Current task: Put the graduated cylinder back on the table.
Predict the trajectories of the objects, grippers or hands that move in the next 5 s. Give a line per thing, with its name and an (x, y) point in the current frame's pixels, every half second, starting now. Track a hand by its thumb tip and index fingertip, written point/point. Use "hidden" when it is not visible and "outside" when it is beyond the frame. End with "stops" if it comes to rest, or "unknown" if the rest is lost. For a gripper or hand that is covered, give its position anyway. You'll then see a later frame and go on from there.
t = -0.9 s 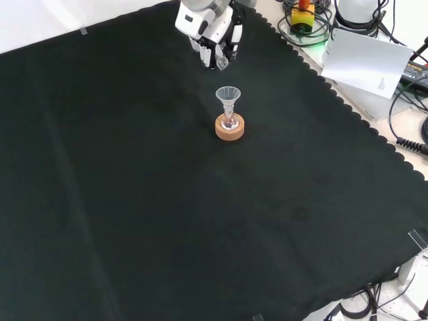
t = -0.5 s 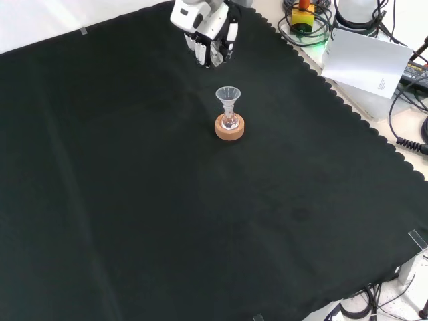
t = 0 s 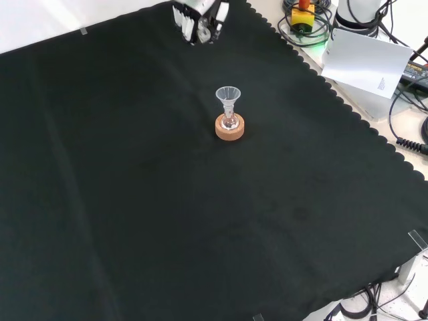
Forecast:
clear graduated cylinder: (201, 34) (191, 29) (197, 66) (183, 67) (173, 74) (169, 82) (166, 88) (163, 94) (162, 96) (162, 99) (161, 102)
five-fingered robot hand: (212, 41)/(194, 43) (203, 35)/(185, 36) (206, 71)/(189, 72) (192, 73)/(175, 74) (182, 81)/(166, 83) (177, 88)/(162, 91) (173, 94)/(159, 98) (170, 100)/(157, 104) (170, 102)/(156, 106) (170, 105)/(155, 109) (170, 108)/(154, 112)

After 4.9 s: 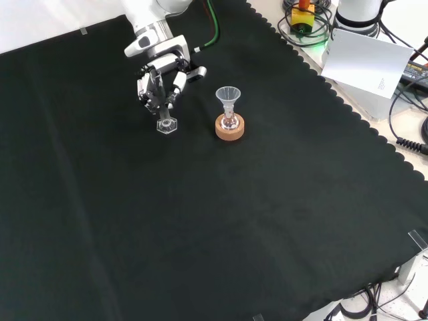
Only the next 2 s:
five-fingered robot hand: (169, 108)/(154, 111) (171, 109)/(154, 114) (173, 106)/(148, 113) (174, 99)/(134, 102) (171, 82)/(124, 79)

